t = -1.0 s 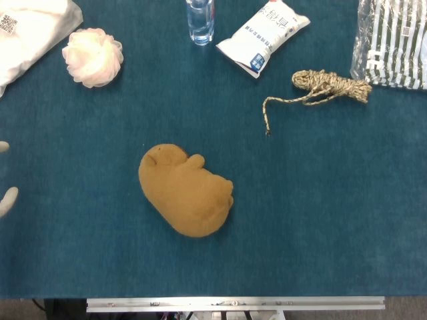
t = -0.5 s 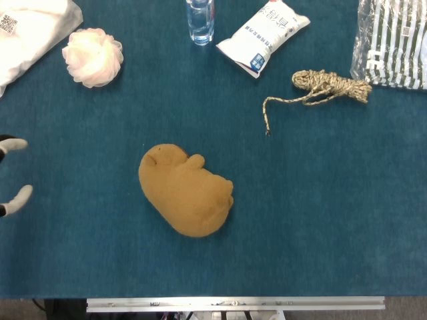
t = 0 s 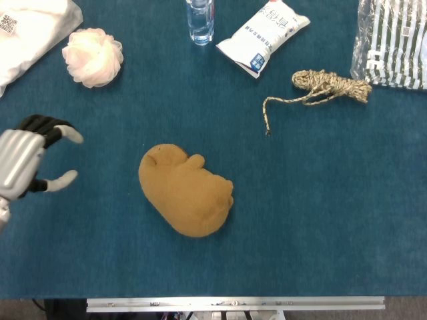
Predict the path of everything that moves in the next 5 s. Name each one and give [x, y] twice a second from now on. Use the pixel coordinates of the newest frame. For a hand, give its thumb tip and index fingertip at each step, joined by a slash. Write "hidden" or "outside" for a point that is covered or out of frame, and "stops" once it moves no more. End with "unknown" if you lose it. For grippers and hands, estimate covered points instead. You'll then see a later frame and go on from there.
five-fingered robot hand: [75, 173]/[81, 141] [121, 171]/[134, 144] [142, 164]/[153, 148] [146, 166]/[153, 155] [147, 165]/[153, 155] [147, 164]/[155, 153] [147, 163]/[153, 155] [146, 162]/[148, 156] [133, 157]/[153, 115] [53, 141]/[59, 99] [0, 173]/[0, 123]

